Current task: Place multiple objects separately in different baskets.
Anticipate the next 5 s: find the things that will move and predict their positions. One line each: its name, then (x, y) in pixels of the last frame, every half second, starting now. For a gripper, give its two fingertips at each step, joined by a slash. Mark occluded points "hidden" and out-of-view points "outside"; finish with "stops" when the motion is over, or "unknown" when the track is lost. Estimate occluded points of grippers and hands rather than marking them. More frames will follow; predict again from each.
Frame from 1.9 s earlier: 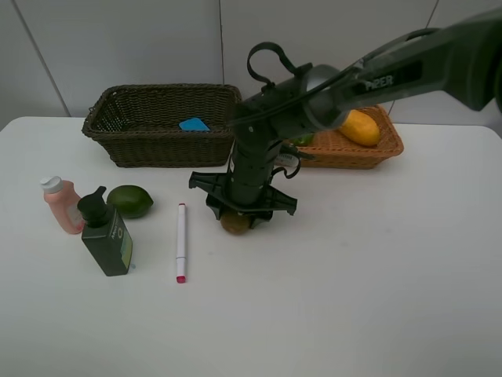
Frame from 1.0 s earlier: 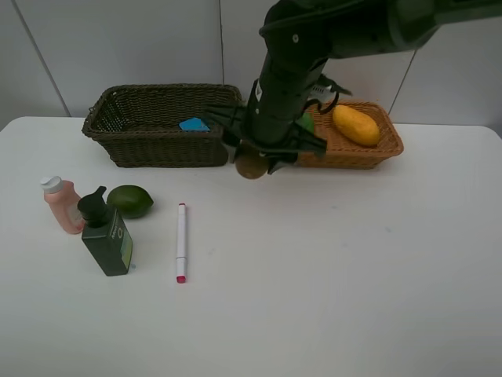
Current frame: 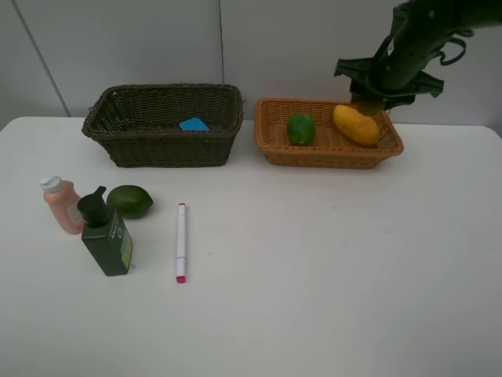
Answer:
brown kiwi: (369, 101) (356, 111) (346, 111) (330, 115) (321, 119) stops
right gripper: (353, 102)/(385, 110) (340, 112)/(372, 119) (330, 111)/(362, 118) (325, 111)/(363, 121) (320, 113)/(364, 123) (312, 107)/(359, 112) (326, 101)/(371, 101) (358, 107)/(396, 105) outside outside outside

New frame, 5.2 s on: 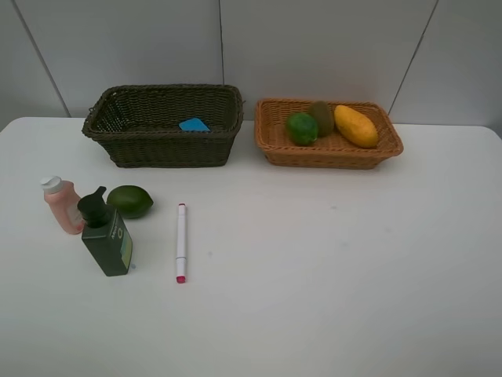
left gripper: outside outside outside outside outside outside outside outside (0, 145)/(56, 146) (31, 167)/(84, 170) (47, 193)/(100, 196)

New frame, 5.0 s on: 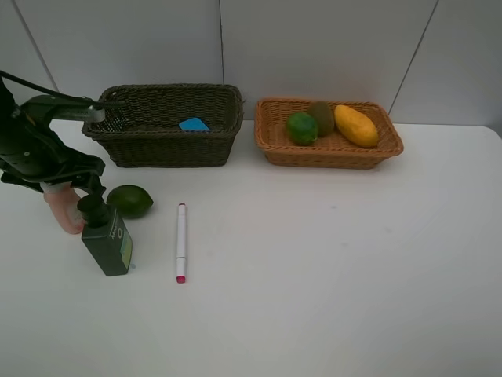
pink bottle with white cap: (64, 206) (64, 206) (64, 206) (65, 202) (61, 183) (56, 164) (61, 128) (95, 110) (121, 104) (129, 109) (137, 113)
left gripper: (47, 193)/(100, 196) (48, 196)/(100, 198) (46, 197)/(95, 199) (50, 193)/(81, 196) (43, 173)/(76, 177) (37, 153)/(71, 158) (39, 114)/(75, 120) (75, 98)/(106, 103) (102, 94)/(130, 97) (105, 97)/(137, 99) (108, 101)/(144, 101)

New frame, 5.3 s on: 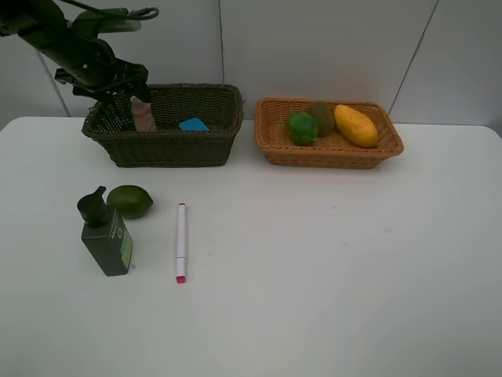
dark green pump bottle: (106, 234) (106, 234) (106, 234) (106, 234) (106, 234) (106, 234) (108, 235) (110, 236) (112, 236) (115, 231) (118, 189)
left gripper: (111, 103)/(148, 102) (114, 93)/(156, 90) (100, 128)/(149, 124) (81, 175)/(138, 169) (72, 211)/(133, 205) (77, 229)/(136, 224) (84, 230)/(133, 227) (90, 232)/(131, 230) (95, 232)/(130, 232) (97, 227)/(132, 227) (98, 184)/(135, 184)

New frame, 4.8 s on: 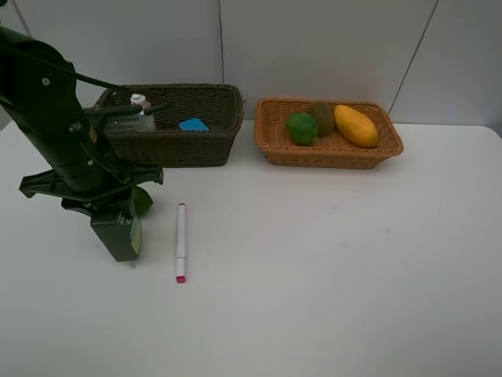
pink bottle with white cap: (143, 116) (143, 116) (143, 116) (143, 116) (143, 116) (138, 116) (123, 112) stops
dark green pump bottle: (115, 222) (122, 140) (135, 80) (152, 81) (162, 95) (161, 120) (144, 127) stops
left gripper: (96, 218)/(132, 218) (101, 132)/(140, 133) (116, 77)/(150, 76) (139, 83)/(164, 77) (150, 98)/(173, 91) (140, 103)/(177, 94) (135, 102)/(173, 96) (135, 96)/(177, 93) (146, 130)/(194, 126) (158, 163)/(210, 159) (166, 195)/(223, 190)

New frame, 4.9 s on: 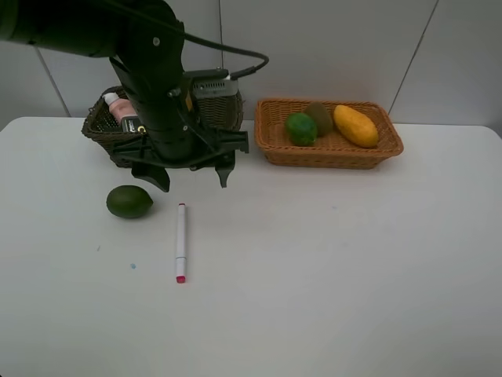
white marker with red ends: (181, 243) (181, 243) (181, 243) (181, 243) (181, 243) (181, 243) (181, 243) (182, 243) (187, 228) (198, 186) (214, 123)
left gripper: (167, 192)/(224, 187) (163, 212)/(219, 207) (159, 233)/(213, 226) (157, 249)/(209, 242) (158, 255)/(209, 247) (157, 256)/(208, 247) (160, 257)/(205, 249) (171, 256)/(197, 252) (181, 242)/(196, 240) (192, 199)/(207, 198) (209, 132)/(224, 130)

